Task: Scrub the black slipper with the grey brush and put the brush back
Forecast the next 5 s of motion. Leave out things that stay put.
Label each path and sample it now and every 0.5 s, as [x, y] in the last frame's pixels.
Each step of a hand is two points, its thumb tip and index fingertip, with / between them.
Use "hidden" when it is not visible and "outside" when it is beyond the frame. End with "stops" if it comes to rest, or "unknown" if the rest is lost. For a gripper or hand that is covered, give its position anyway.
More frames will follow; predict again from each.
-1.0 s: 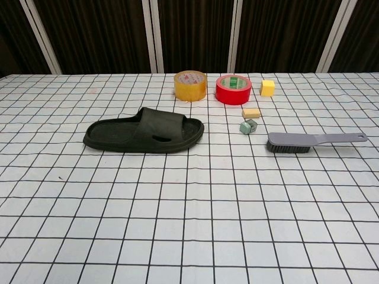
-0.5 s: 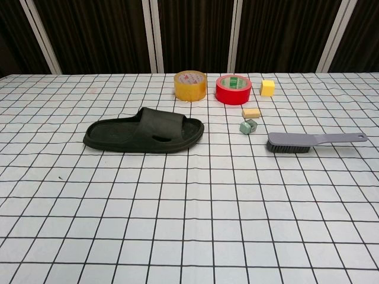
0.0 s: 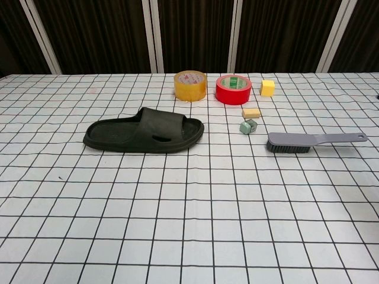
grey brush: [313, 141] [313, 141] [313, 141] [313, 141] [314, 141] [314, 142] [313, 141] [302, 127] [266, 107] [229, 107] [192, 110]
left robot hand: outside outside outside outside outside outside outside outside [42, 155]/[76, 112] [64, 159]/[95, 125] [62, 167]/[91, 134]
right robot hand: [378, 151]/[377, 97] [327, 149]/[294, 103] [294, 153]/[270, 124] [293, 149]/[275, 130] [296, 148]/[284, 134] [295, 149]/[284, 134] [293, 147]/[282, 132] [282, 134]/[272, 118] [247, 112]/[235, 96] [209, 112]/[199, 97] [173, 114]/[165, 99]

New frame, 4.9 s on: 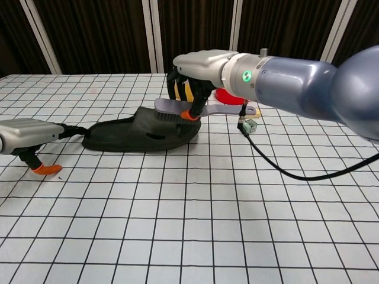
grey brush: [201, 111] [170, 110] [171, 119] [185, 121] [179, 124] [173, 125] [207, 125] [214, 110] [263, 105] [296, 128] [312, 143]
left robot hand: [61, 167]/[91, 134] [63, 167]/[92, 134] [62, 167]/[91, 135] [60, 168]/[89, 135] [60, 169]/[88, 135] [58, 169]/[87, 135] [56, 168]/[85, 134] [55, 164]/[86, 119] [15, 150]/[43, 77] [5, 159]/[23, 87] [0, 166]/[15, 96]
right robot hand: [181, 115]/[172, 99] [150, 113]/[143, 97] [150, 122]/[144, 105] [163, 125]/[157, 109] [158, 129]/[152, 113] [152, 131]/[145, 115] [184, 129]/[178, 113] [192, 115]/[185, 97] [241, 111]/[232, 92] [275, 134]/[266, 117] [292, 146]/[274, 125]

